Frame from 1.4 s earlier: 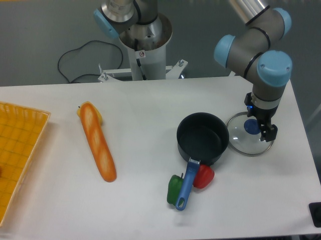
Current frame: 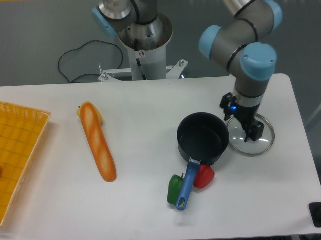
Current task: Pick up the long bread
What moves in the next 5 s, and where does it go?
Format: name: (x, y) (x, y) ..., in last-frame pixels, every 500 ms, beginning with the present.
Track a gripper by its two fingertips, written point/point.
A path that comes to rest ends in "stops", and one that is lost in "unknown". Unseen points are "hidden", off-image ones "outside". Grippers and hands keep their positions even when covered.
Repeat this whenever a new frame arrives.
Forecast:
gripper: (247, 139)/(228, 120) (226, 149)/(200, 137) (201, 153)/(173, 147) (175, 146)/(147, 146) (143, 147)/(116, 148) (129, 150)/(102, 152) (124, 160)/(98, 161) (122, 162)/(96, 164) (120, 162)/(94, 164) (119, 163)/(95, 165) (116, 164)/(99, 166)

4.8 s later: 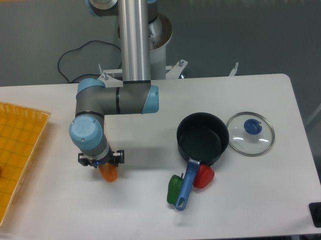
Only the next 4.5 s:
long orange-brown bread: (99, 142) (101, 142) (105, 142) (115, 138) (133, 128) (155, 122) (178, 119) (201, 115) (203, 116) (201, 118)
gripper: (118, 164)/(97, 165) (113, 165)/(103, 166) (112, 166)/(107, 166) (120, 161)/(115, 160) (134, 145)/(129, 144) (154, 144)/(149, 142) (175, 138)/(170, 135) (199, 131)/(195, 127) (198, 134)/(194, 131) (193, 135)/(189, 131)

